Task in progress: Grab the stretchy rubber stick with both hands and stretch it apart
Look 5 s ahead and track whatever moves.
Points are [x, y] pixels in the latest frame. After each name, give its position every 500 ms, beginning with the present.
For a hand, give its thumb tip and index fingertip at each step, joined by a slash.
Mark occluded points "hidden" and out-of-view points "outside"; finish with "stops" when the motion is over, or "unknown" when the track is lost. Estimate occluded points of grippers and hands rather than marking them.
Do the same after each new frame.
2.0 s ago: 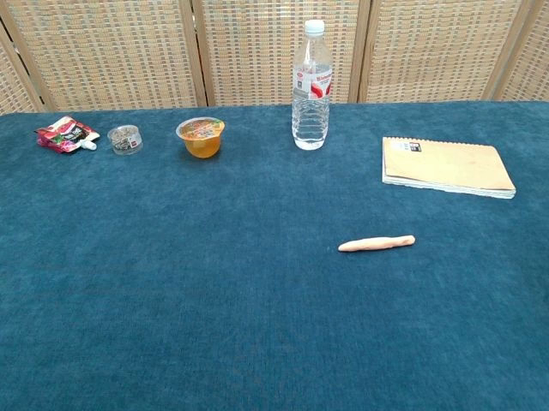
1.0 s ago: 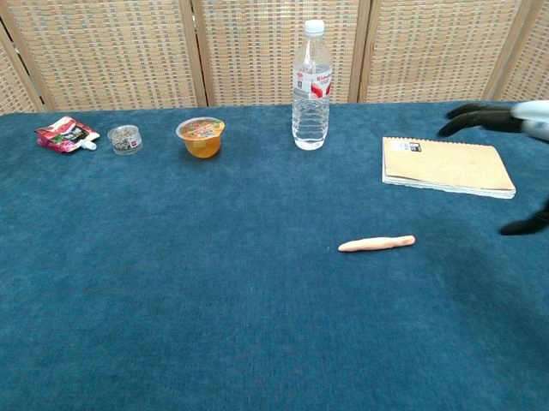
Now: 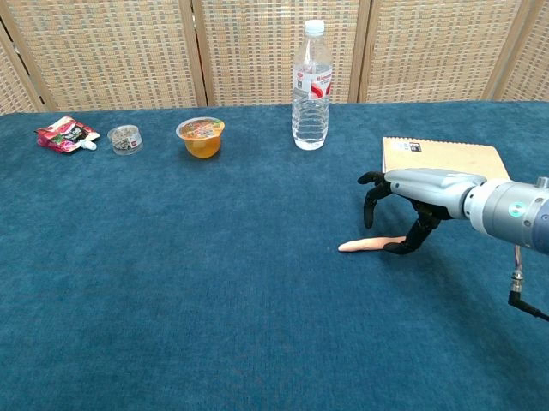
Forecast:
peach stretchy rubber stick: [377, 244] [377, 244] [377, 244] [380, 245] [362, 225] [313, 154] [234, 119] [199, 141] [201, 141] [208, 142] [215, 141]
right robot hand: [384, 247]/[369, 227] [384, 248]/[373, 234] [384, 248]/[376, 237] [386, 247]/[381, 238] [370, 229]/[365, 220] [321, 162]/[320, 149] [241, 126]/[243, 115] [206, 148]/[209, 137] [209, 149]/[211, 138] [217, 149]/[219, 138] [225, 148]/[226, 137]
left robot hand: outside outside outside outside outside outside outside [124, 125]/[152, 69] [182, 154]/[205, 104] [205, 155]/[217, 120] [209, 149]/[217, 122]

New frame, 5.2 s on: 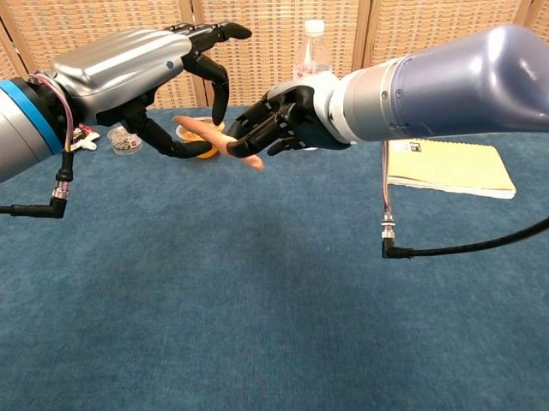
peach stretchy rubber stick: [218, 140] [221, 141] [226, 146] [230, 138] [225, 125] [204, 96] [180, 74] [210, 73] [287, 58] [302, 43] [305, 39]
right robot hand: [228, 148]/[229, 137] [232, 150]/[231, 139] [233, 150]/[233, 139] [241, 148]/[243, 136] [256, 148]/[257, 138] [284, 146]/[284, 136] [334, 145]/[332, 135] [437, 145]/[426, 137] outside outside outside
left robot hand: [211, 146]/[217, 123] [218, 147]/[222, 128] [221, 150]/[214, 134] [219, 138]/[207, 126] [189, 108]/[176, 98] [140, 62]/[124, 53] outside outside outside outside outside

